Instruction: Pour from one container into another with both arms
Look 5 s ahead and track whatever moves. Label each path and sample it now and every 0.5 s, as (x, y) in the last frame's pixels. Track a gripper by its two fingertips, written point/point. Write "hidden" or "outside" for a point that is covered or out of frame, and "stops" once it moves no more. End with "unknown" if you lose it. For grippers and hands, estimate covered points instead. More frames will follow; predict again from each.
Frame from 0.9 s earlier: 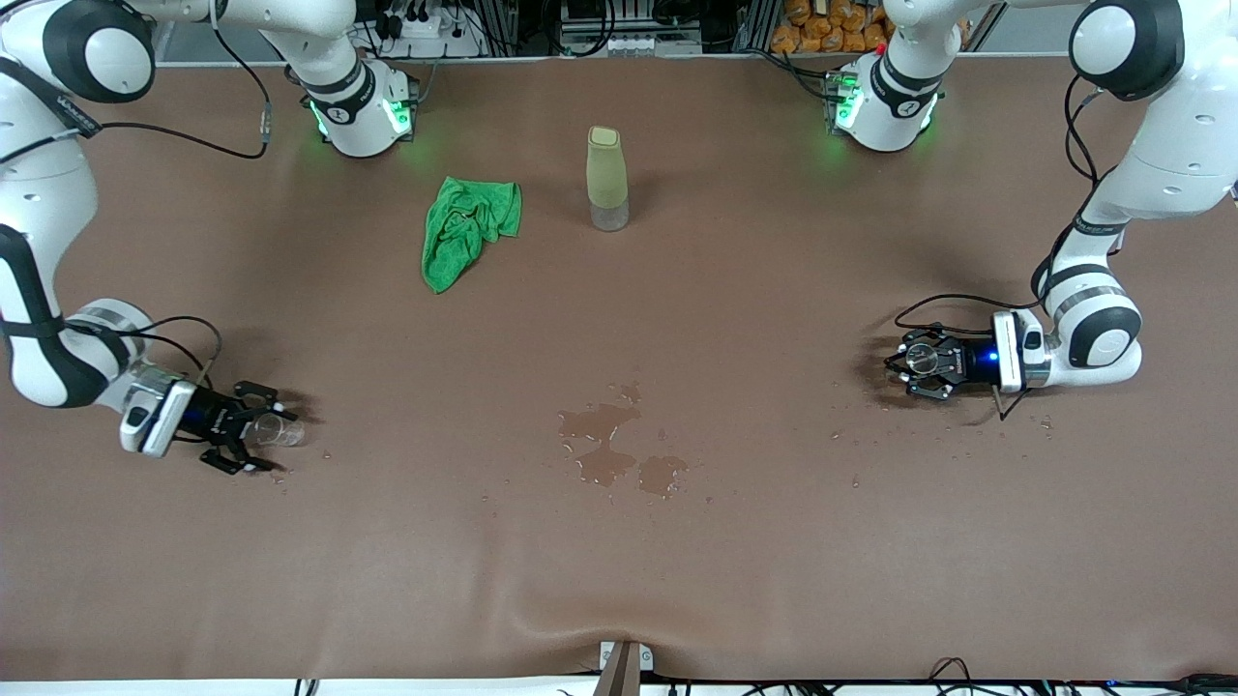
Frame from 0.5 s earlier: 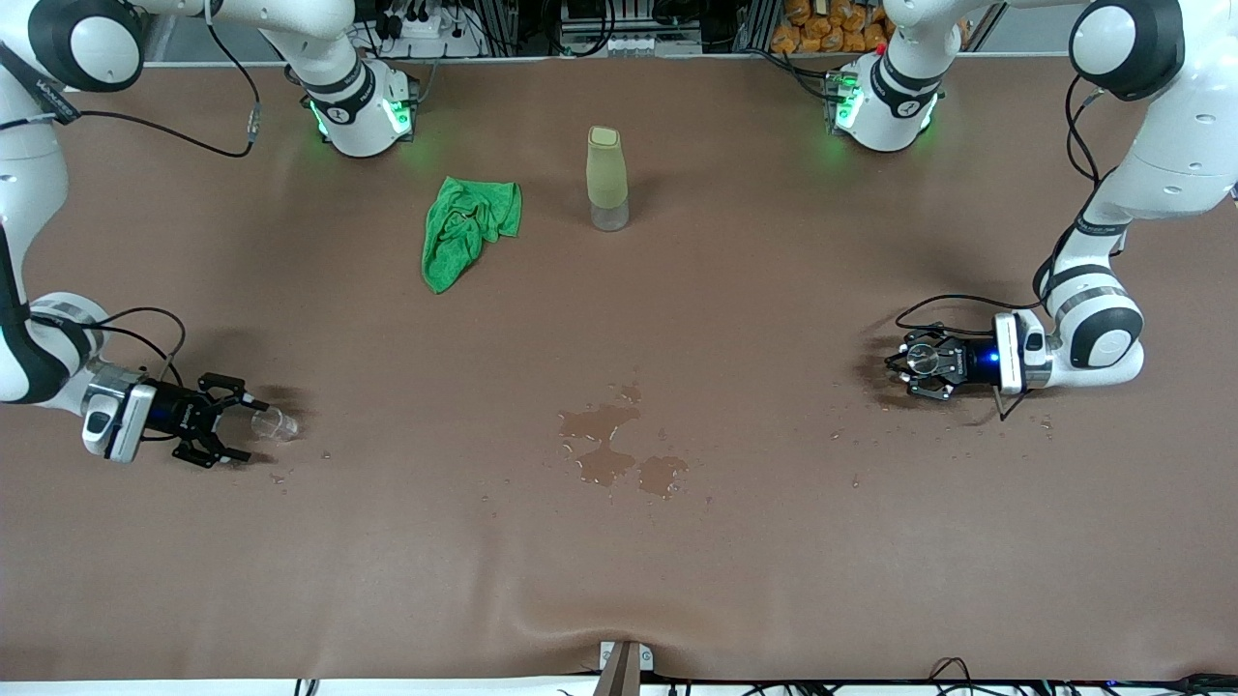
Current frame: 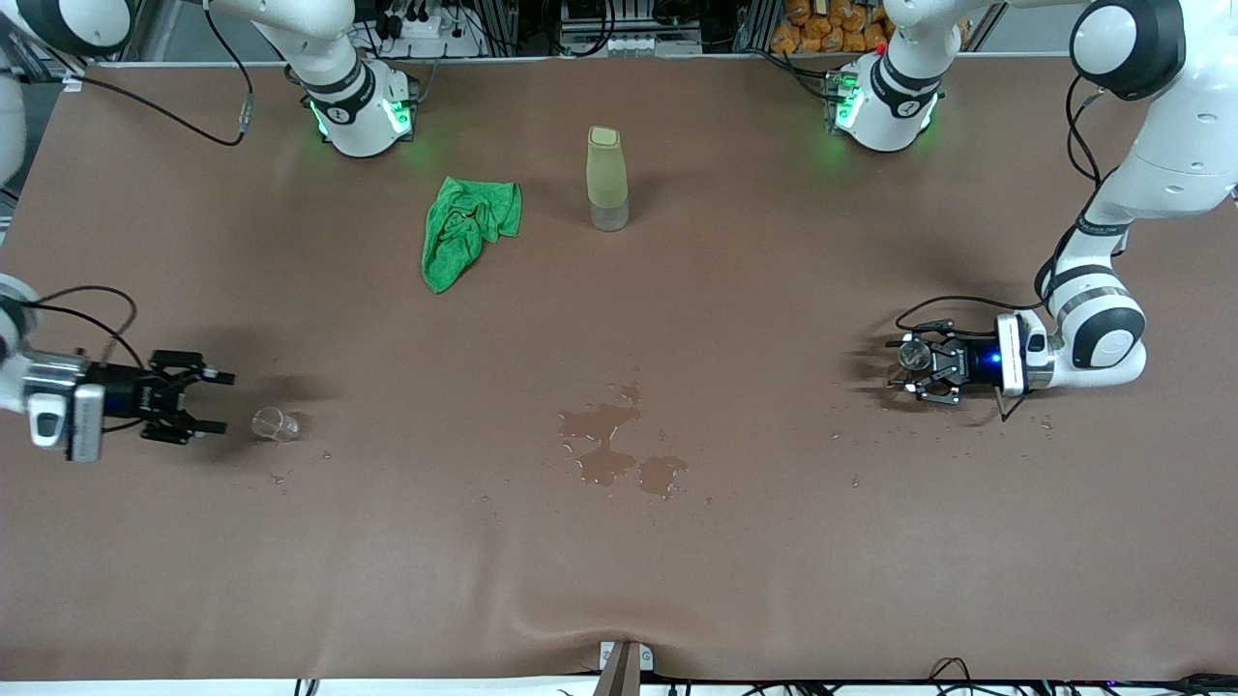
robot's left gripper: (888, 348)/(890, 382) (893, 339)/(897, 389) (916, 336)/(921, 387) (955, 330)/(961, 381) (1007, 326)/(1014, 378) (1066, 308)/(1079, 362) (1109, 273)/(1137, 323) (1097, 265)/(1153, 302) (1149, 266)/(1216, 294) (1130, 288)/(1206, 299) (1057, 295)/(1137, 303)
robot's right gripper: (226, 425)/(235, 381) (189, 369)/(198, 334) (174, 291)/(207, 272) (120, 276)/(177, 259) (91, 307)/(161, 293) (116, 299)/(188, 286) (52, 293)/(133, 281) (72, 296)/(152, 281) (67, 269)/(147, 261) (70, 273)/(150, 267) (71, 282)/(150, 277)

